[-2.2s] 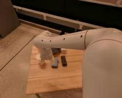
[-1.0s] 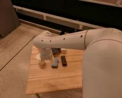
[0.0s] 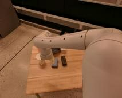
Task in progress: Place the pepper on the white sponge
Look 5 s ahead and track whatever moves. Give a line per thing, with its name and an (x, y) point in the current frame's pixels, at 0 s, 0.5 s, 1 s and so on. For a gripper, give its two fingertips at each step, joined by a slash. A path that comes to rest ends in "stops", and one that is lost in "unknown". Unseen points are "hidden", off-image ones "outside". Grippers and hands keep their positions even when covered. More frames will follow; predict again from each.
robot's right gripper: (43, 64)/(55, 63) (41, 58)/(53, 55) (38, 58)/(50, 54) (41, 55)/(53, 52) (44, 52)/(54, 49) (38, 48)/(47, 44) (35, 46)/(44, 43) (34, 48)/(43, 44) (33, 51)/(41, 48) (35, 53)/(43, 51) (40, 54)/(41, 54)

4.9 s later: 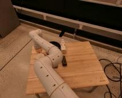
red pepper: (39, 50) (39, 50) (39, 46) (39, 42) (40, 38) (47, 37) (52, 36) (52, 36) (54, 37) (57, 38) (61, 40)
robot's right gripper: (39, 54)/(42, 53) (41, 52)/(41, 51) (36, 40)/(37, 40) (39, 37)/(40, 37) (40, 39)/(41, 38) (48, 38)/(49, 38) (54, 37)/(54, 37) (54, 37)/(55, 37) (54, 37)/(55, 37) (59, 38)/(60, 38) (63, 42)/(63, 42)

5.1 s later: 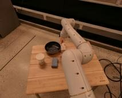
red pepper: (62, 40) (56, 40) (49, 39) (48, 42) (50, 48) (50, 50) (49, 53) (50, 56) (52, 59) (53, 62) (54, 65)
robot's right gripper: (62, 42)/(63, 42) (55, 38)/(56, 38) (48, 39)/(49, 39) (49, 44)/(50, 44) (51, 49)/(51, 49) (50, 50)/(51, 50) (47, 56)/(48, 56) (51, 55)/(51, 55) (53, 59)/(54, 59) (54, 63)/(54, 63) (53, 64)/(56, 64)

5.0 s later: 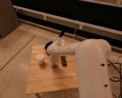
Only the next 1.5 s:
red pepper: (54, 65) (54, 65) (55, 65) (56, 65)
robot's right gripper: (53, 64)/(56, 64) (50, 63)/(60, 64) (50, 62)/(60, 64) (49, 62)/(59, 63)

